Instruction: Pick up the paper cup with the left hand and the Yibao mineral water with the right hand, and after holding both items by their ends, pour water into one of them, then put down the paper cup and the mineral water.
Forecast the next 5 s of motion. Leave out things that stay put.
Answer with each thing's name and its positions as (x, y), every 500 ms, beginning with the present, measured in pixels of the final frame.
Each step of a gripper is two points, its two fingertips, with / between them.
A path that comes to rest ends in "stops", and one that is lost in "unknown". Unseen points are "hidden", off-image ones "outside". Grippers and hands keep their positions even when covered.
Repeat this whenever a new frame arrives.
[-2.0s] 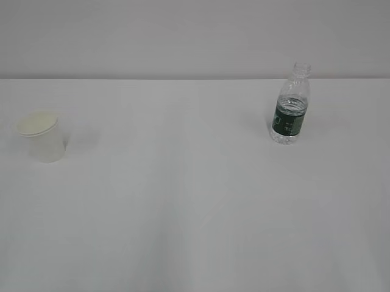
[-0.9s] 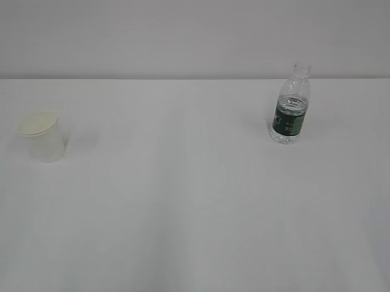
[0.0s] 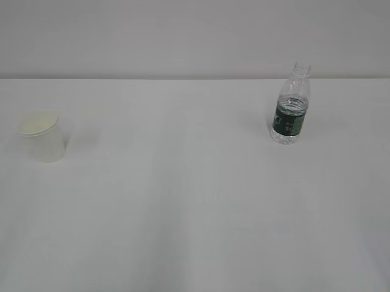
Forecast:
robot's left gripper: outside outside outside outside outside outside/(20, 143) outside/(23, 143) outside/(24, 159) (9, 174)/(43, 177) (24, 163)/(56, 166) (28, 159)/(59, 161)
robot's right gripper: outside outside outside outside outside (357, 142)/outside (335, 151)/(368, 146) (340, 159)/(373, 158) (332, 148)/(364, 145) (320, 149)/(351, 146) (311, 142)/(340, 138)

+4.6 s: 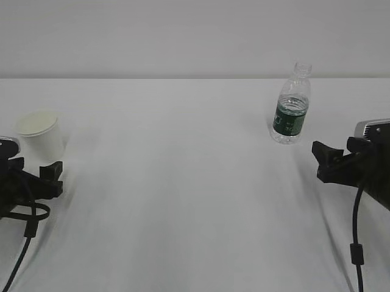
robot's left gripper: (26, 163)/(57, 166) (25, 160)/(56, 162) (20, 160)/(51, 162) (23, 163)/(54, 165) (23, 163)/(54, 165) (23, 163)/(54, 165) (23, 163)/(54, 165) (22, 159)/(53, 160) (25, 144)/(56, 145) (30, 136)/(60, 137) (32, 139)/(61, 140)
robot's right gripper: (319, 149)/(349, 145) (310, 142)/(338, 137) (298, 139)/(325, 133) (289, 142)/(316, 136) (285, 132)/(314, 126) (280, 129)/(307, 123) (278, 121)/(305, 115) (276, 124)/(303, 118) stops

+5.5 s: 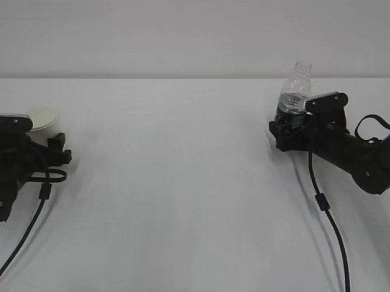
white paper cup: (45, 131) (49, 129) (58, 128) (83, 119) (113, 131) (142, 144) (166, 152) (182, 155) (196, 157) (202, 155) (206, 152)
clear water bottle with green label: (292, 105) (291, 105) (288, 106) (276, 110) (269, 104) (262, 98) (257, 96) (255, 96) (254, 98) (253, 105) (259, 107)
robot's left gripper: (34, 136)/(61, 137) (41, 136)/(63, 137) (51, 135)/(72, 138) (80, 123)/(99, 129) (115, 129)/(128, 137) (143, 140)/(154, 152) (163, 152)/(173, 166) (183, 145)/(193, 161) (194, 157)/(204, 172) (198, 156)/(208, 172) (200, 147)/(210, 163)
robot's right gripper: (274, 127)/(299, 121) (274, 128)/(298, 121) (273, 128)/(293, 122) (263, 134)/(281, 124) (262, 120)/(278, 107) (256, 116)/(270, 99) (255, 131)/(265, 110) (262, 123)/(269, 99) (260, 123)/(263, 97) (266, 124)/(266, 98) (271, 123)/(267, 96)

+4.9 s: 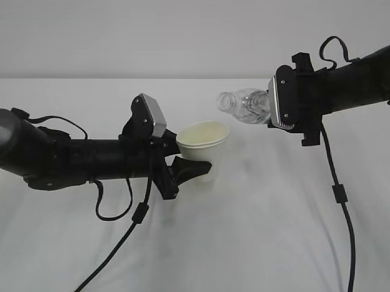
white paper cup: (204, 151) (215, 155) (216, 154) (214, 154) (217, 158) (220, 159) (221, 158) (229, 164) (228, 163) stops
clear water bottle with green label: (258, 106) (262, 107) (264, 110) (267, 110) (268, 110) (268, 109) (269, 108) (264, 108) stops
robot's left gripper: (199, 150)/(208, 167) (208, 152)/(217, 169) (212, 153)/(221, 170) (209, 154)/(219, 170) (213, 158)/(222, 175) (215, 158)/(225, 175) (216, 158)/(225, 174) (225, 163)/(235, 181) (222, 161)/(233, 178) stops
robot's right gripper: (270, 123)/(268, 96) (276, 121)/(271, 94) (279, 120)/(273, 93) (283, 118)/(274, 93) (284, 117)/(275, 92) (286, 112)/(276, 87) (286, 112)/(276, 87) (280, 112)/(269, 88) (282, 111)/(271, 87) stops

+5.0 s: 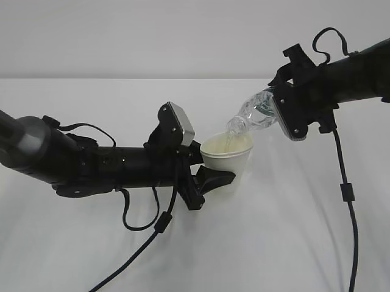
white paper cup: (227, 162) (227, 162) (227, 162) (226, 162) (226, 163) (225, 163) (224, 161) (222, 156) (217, 149) (186, 132) (146, 117)
clear water bottle with green label: (263, 107) (263, 106) (262, 103) (263, 103) (264, 104) (264, 105) (264, 103) (261, 100) (255, 93) (251, 80) (247, 75)
robot's left gripper: (222, 161)/(232, 177) (222, 161)/(232, 177) (222, 161)/(232, 177) (222, 161)/(232, 177) (221, 162)/(231, 178) (220, 162)/(230, 179) (220, 163)/(230, 179) (218, 158)/(229, 173) (213, 149)/(225, 164) (182, 133)/(195, 144) (144, 118)/(158, 126)
robot's right gripper: (284, 110)/(273, 86) (285, 110)/(274, 85) (285, 105)/(274, 80) (284, 105)/(272, 81) (285, 103)/(272, 80) (287, 102)/(274, 79) (287, 102)/(274, 79) (283, 104)/(273, 79) (274, 107)/(271, 81) (264, 107)/(270, 83) (251, 108)/(263, 88)

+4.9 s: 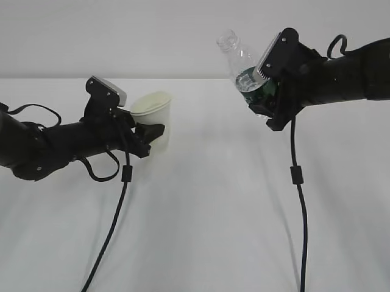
white paper cup: (151, 119) (122, 108) (95, 97) (78, 103) (75, 111) stops
clear water bottle with green label: (247, 75) (247, 74) (261, 70) (290, 80) (292, 96) (292, 100) stops
robot's left gripper: (150, 121)/(163, 129) (118, 110)/(132, 116) (90, 101)/(107, 105) (73, 108)/(91, 110) (69, 118)/(88, 119) (69, 128)/(93, 129) (65, 132)/(91, 134) (49, 123)/(77, 126) (15, 72)/(49, 75) outside outside
robot's right gripper: (254, 105)/(266, 85) (243, 105)/(259, 91) (246, 97)/(265, 89) (278, 96)/(300, 93) (275, 118)/(299, 115) (276, 123)/(302, 120) (277, 135)/(304, 132) (288, 122)/(317, 118) (323, 91)/(360, 83) (389, 72)/outside outside

